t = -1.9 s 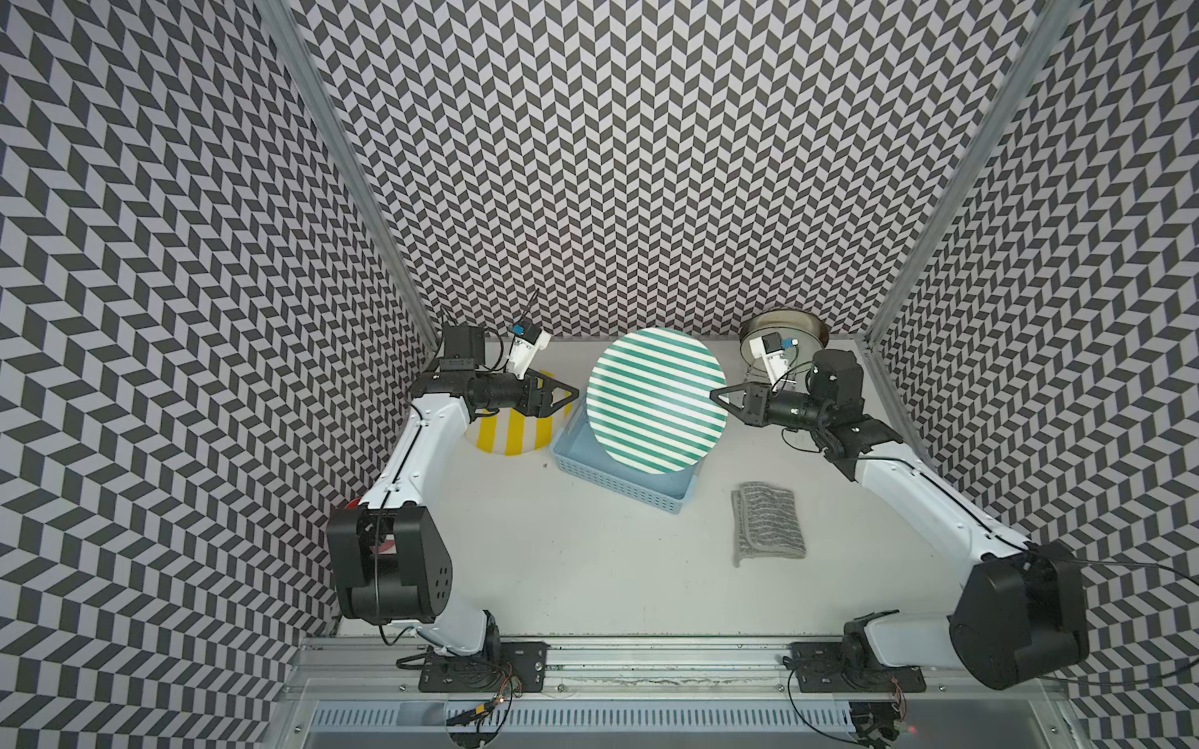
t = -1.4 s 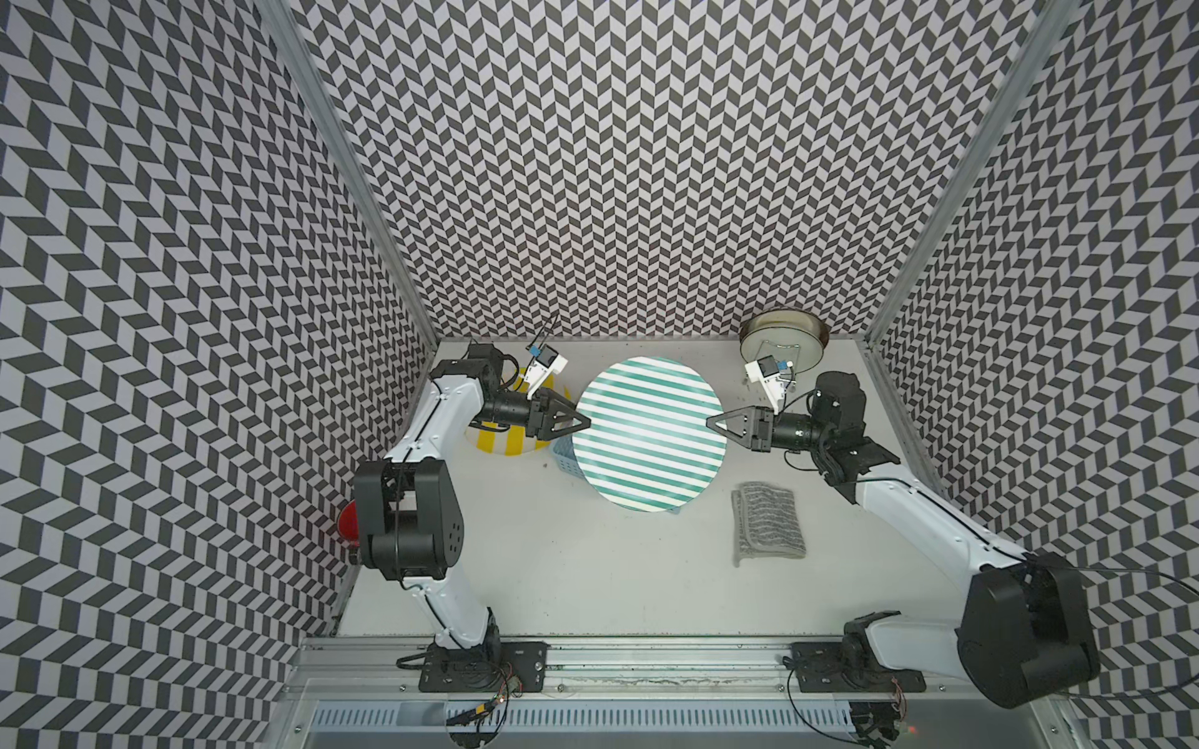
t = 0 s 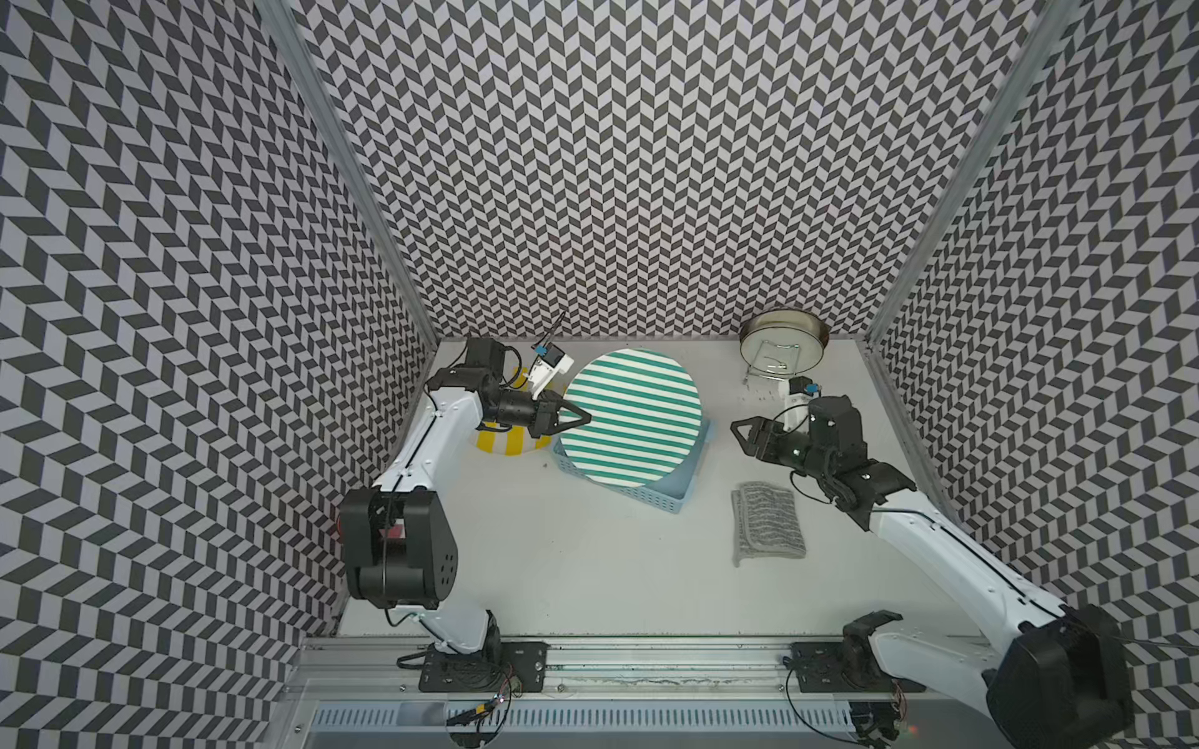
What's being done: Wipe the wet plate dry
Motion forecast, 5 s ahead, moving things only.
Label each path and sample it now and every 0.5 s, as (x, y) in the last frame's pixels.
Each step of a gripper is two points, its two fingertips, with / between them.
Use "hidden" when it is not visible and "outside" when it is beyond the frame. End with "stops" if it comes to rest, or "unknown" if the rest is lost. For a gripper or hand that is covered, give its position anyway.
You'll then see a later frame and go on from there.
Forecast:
green and white striped plate: (631, 418) (636, 402) (640, 403) (639, 406) (639, 403) (654, 414) (648, 414) (646, 414) (650, 413) (648, 406) (654, 397)
grey cloth: (766, 521) (766, 521) (762, 518) (755, 509) (727, 404) (594, 389) (655, 369) (667, 374) (607, 392) (689, 395) (594, 449)
robot's left gripper: (588, 417)/(589, 418) (593, 399)/(594, 400) (600, 405)/(601, 406) (598, 408)/(599, 409) (599, 408)/(600, 408) (612, 415)/(613, 416) (609, 416)/(610, 417) (608, 415)/(609, 416) (609, 414)/(611, 415) (610, 410)/(611, 411) (612, 405)/(613, 405)
robot's right gripper: (731, 426)/(755, 431) (736, 498)/(771, 505) (735, 511)/(768, 515) (747, 492)/(751, 493) (718, 406)/(721, 405) (590, 382)/(593, 380) (650, 358)/(654, 358) (664, 369)/(667, 369) (593, 388)/(596, 387) (688, 390)/(691, 390) (592, 439)/(595, 437)

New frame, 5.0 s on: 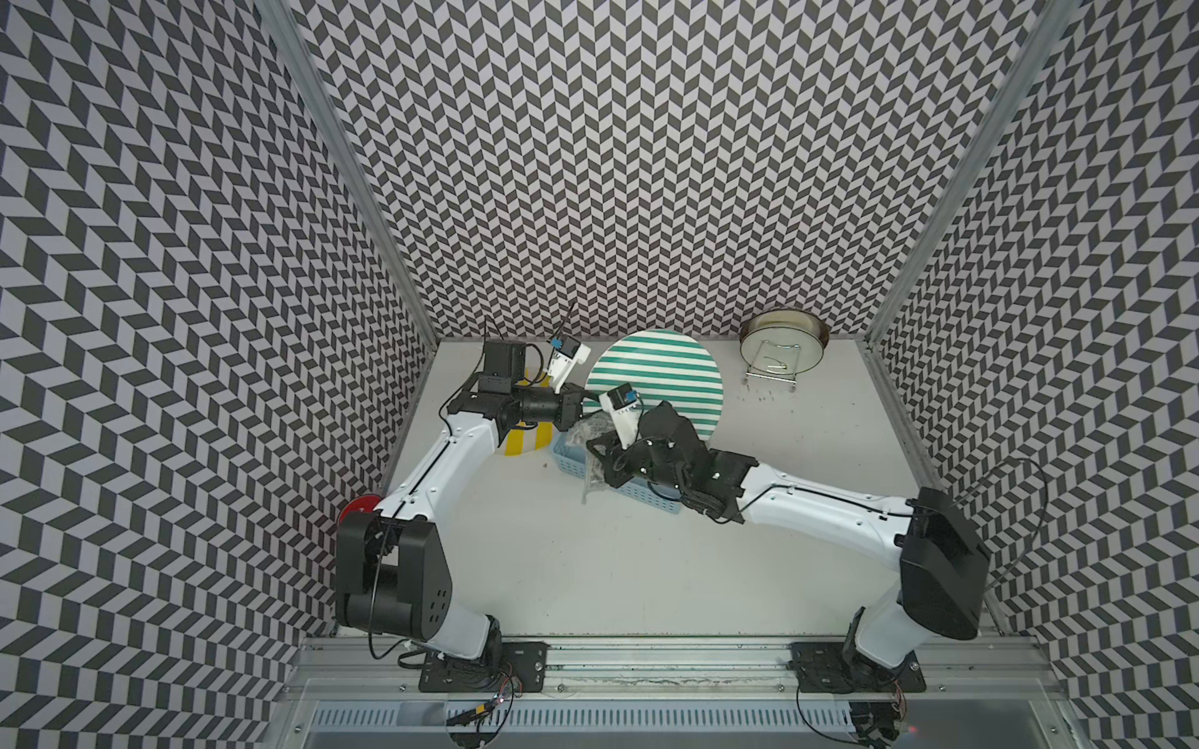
green and white striped plate: (654, 397) (665, 386) (657, 390) (657, 416) (664, 454) (671, 486) (673, 486) (661, 471) (643, 457) (630, 437) (622, 427)
grey cloth: (594, 449) (617, 459) (678, 433) (691, 423) (666, 428) (648, 433) (655, 432) (659, 420) (670, 415) (684, 414) (694, 416)
robot's left gripper: (612, 405)/(613, 405) (619, 401)/(620, 402) (614, 397)/(615, 398) (611, 410)/(612, 412) (621, 456)/(621, 458) (629, 465)/(629, 468) (631, 465)/(630, 468) (618, 450)/(618, 453) (597, 440)/(597, 443) (579, 421)/(579, 423) (572, 404)/(573, 406)
robot's right gripper: (592, 439)/(595, 437) (599, 450)/(602, 448) (687, 423)/(690, 423) (762, 392)/(765, 393) (695, 396)/(695, 396) (649, 439)/(648, 439) (651, 442)/(651, 442) (669, 426)/(668, 425) (673, 421)/(672, 420) (678, 413)/(678, 413) (681, 413)/(681, 412)

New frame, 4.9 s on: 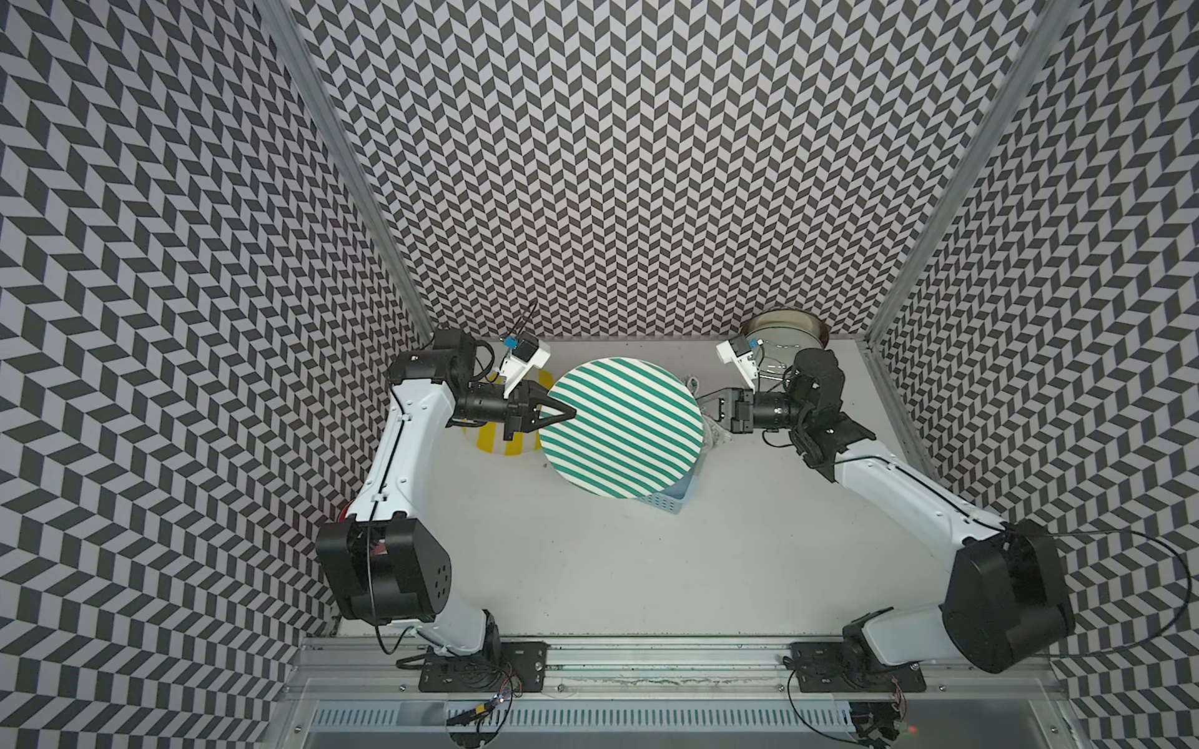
grey cloth: (695, 414) (691, 426) (685, 434) (677, 442) (669, 451) (661, 461) (660, 470) (662, 474) (652, 472) (624, 465) (596, 457)
robot's left gripper: (572, 407)/(572, 409) (575, 400)/(575, 401) (576, 396)/(576, 397) (577, 393)/(576, 394) (577, 386)/(577, 386) stops
robot's right gripper: (681, 410)/(681, 410) (680, 422)/(680, 422) (676, 433)/(676, 432) (672, 438)/(672, 437) (667, 435)/(667, 434) (653, 456)/(655, 455) (655, 462)/(657, 460) (657, 470)/(661, 468) (662, 462)/(666, 460) (628, 471)/(632, 468) (587, 476)/(591, 474)

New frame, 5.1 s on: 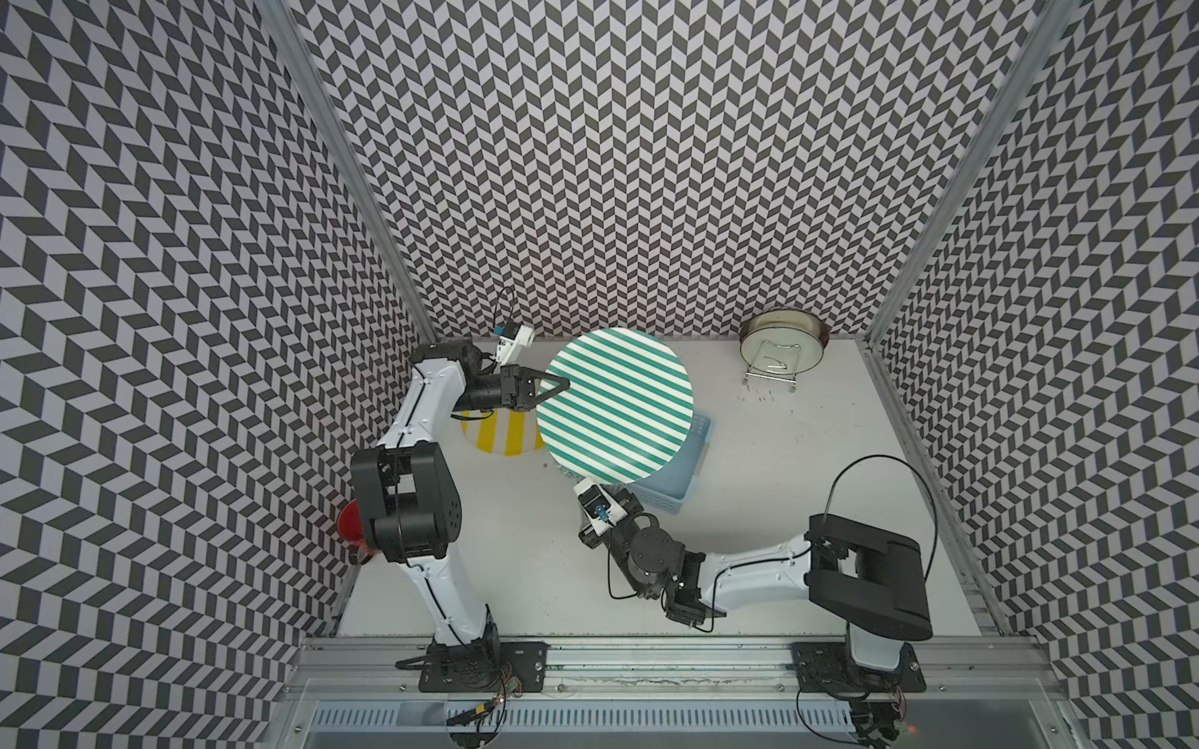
green and white striped plate: (614, 406) (611, 407) (607, 408) (588, 389) (558, 366) (521, 382) (509, 389) (515, 392) (517, 396) stops
grey cloth: (590, 455) (592, 432) (593, 408) (653, 404) (734, 415) (744, 430) (746, 439) (743, 442) (755, 453) (777, 468) (777, 483)
robot's left gripper: (570, 385)/(569, 384) (570, 389)/(570, 389) (567, 389)/(567, 389) (530, 375)/(530, 375) (509, 350)/(509, 349) (464, 370)/(465, 369) (462, 380)/(463, 379) (479, 380)/(480, 379) (478, 391)/(483, 388) (475, 401)/(486, 396) (465, 401)/(481, 396)
robot's right gripper: (578, 476)/(582, 474) (533, 459)/(536, 456) (536, 439)/(540, 437) (669, 388)/(673, 387) (741, 415)/(745, 415) (753, 431)/(757, 431) (744, 436)/(748, 436) (744, 439)/(748, 439) (752, 441)/(756, 441) (783, 464)/(787, 465) (783, 475)/(787, 476)

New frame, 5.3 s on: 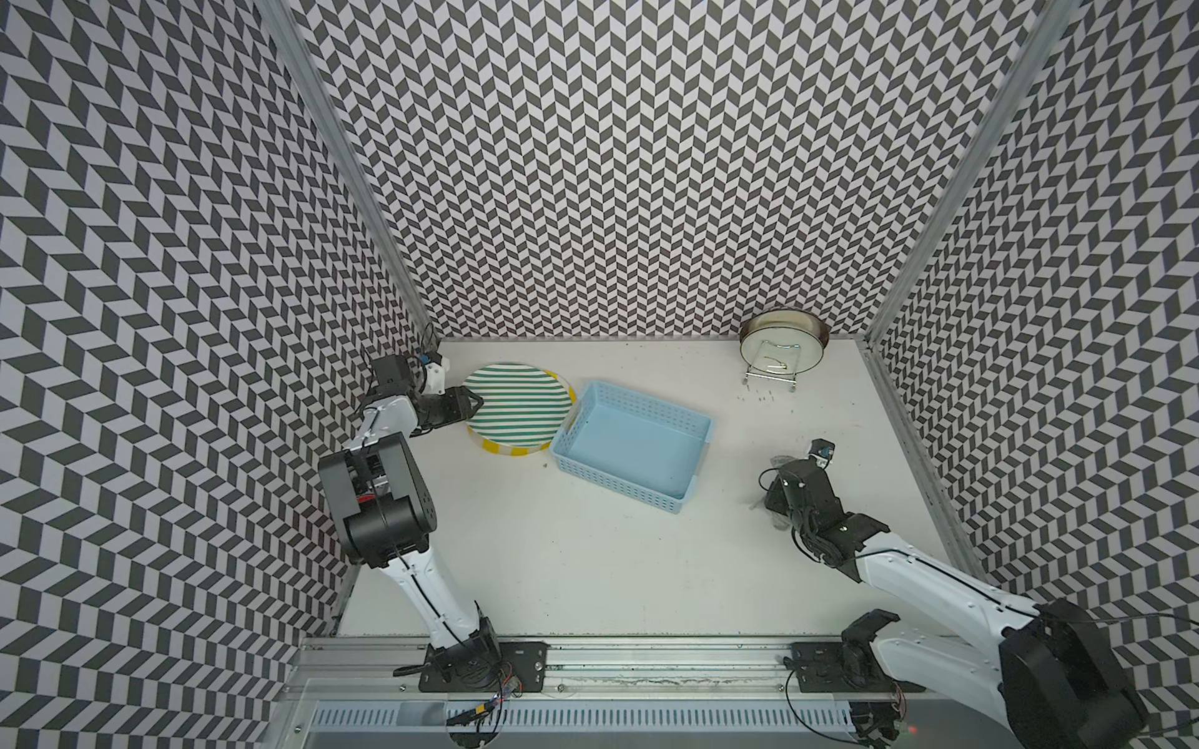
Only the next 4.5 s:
light blue plastic basket: (633, 444) (633, 444) (633, 444) (633, 444) (633, 444) (648, 448) (674, 457) stops
robot's left gripper: (462, 408)/(481, 402) (458, 403)/(479, 399) (468, 391)/(489, 389) (526, 395)/(540, 398) (542, 412)/(546, 414) (569, 432)/(573, 434) (585, 441)/(592, 447) (515, 387)/(560, 402) (500, 430)/(546, 440) (487, 430)/(534, 433)
robot's right gripper: (785, 479)/(788, 481) (786, 483)/(790, 484) (770, 479)/(802, 489) (769, 441)/(806, 449) (766, 451)/(802, 459) (767, 453)/(803, 461) (765, 437)/(801, 445) (797, 408)/(845, 420) (807, 420)/(861, 433) (794, 441)/(844, 446)

